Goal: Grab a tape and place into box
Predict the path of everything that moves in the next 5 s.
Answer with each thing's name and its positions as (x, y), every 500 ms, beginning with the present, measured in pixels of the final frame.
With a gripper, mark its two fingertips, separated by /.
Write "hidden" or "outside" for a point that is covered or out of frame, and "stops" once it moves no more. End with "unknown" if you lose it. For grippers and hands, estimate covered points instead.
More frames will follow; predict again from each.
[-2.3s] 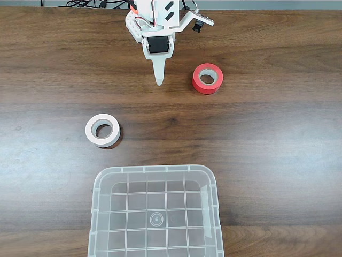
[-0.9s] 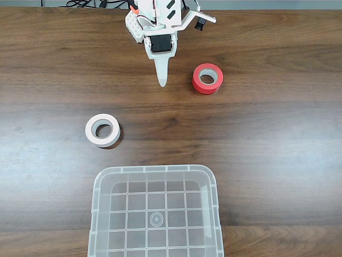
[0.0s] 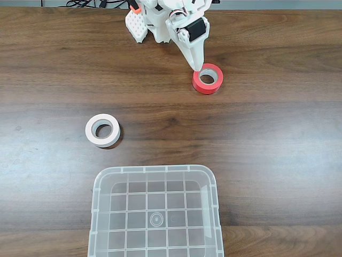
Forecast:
red tape roll: (207, 79) (207, 79) (207, 79) (207, 79) (207, 79) (206, 78) (202, 77) (203, 81) (204, 85) (205, 86) (202, 85)
gripper: (197, 73)/(197, 73) (202, 63)/(202, 63) (209, 75)/(209, 75) (205, 77)/(216, 85) (208, 79)/(224, 88) (210, 84)/(220, 89) (206, 85)/(211, 88) (210, 84)/(215, 87) (204, 87)/(209, 90) (208, 90)/(222, 97) (204, 93)/(208, 95)

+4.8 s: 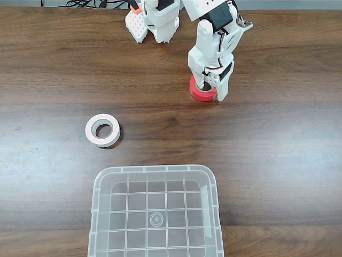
red tape roll: (205, 86) (199, 86) (195, 91) (178, 110) (164, 173) (153, 205) (142, 218) (132, 231) (123, 242) stops
gripper: (204, 92)/(217, 99) (207, 96)/(210, 98) (208, 102)/(211, 104) (190, 113)/(193, 115) (172, 195)/(174, 198) (158, 216)/(160, 221) (153, 218)/(160, 236) (153, 175)/(157, 188) (173, 106)/(173, 106) (164, 44)/(164, 44) (165, 77)/(165, 77)

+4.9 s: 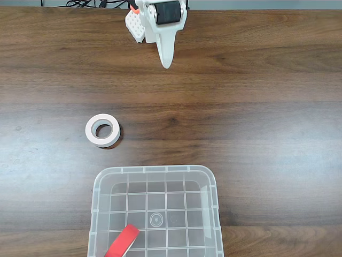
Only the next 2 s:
gripper: (166, 67)/(166, 67) (164, 89)/(164, 89) (164, 88)/(164, 89) (155, 89)/(155, 89) (155, 89)/(155, 89)

